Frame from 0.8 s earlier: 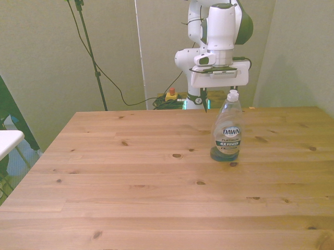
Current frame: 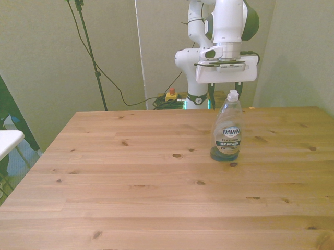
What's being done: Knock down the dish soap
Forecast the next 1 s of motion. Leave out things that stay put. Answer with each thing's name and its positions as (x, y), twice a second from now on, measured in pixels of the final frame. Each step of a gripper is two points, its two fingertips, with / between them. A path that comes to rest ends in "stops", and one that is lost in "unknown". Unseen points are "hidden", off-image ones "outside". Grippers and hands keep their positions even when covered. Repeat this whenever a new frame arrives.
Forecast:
robot gripper: (214, 110)/(237, 109) (220, 111)/(234, 111) (225, 114)/(233, 114)

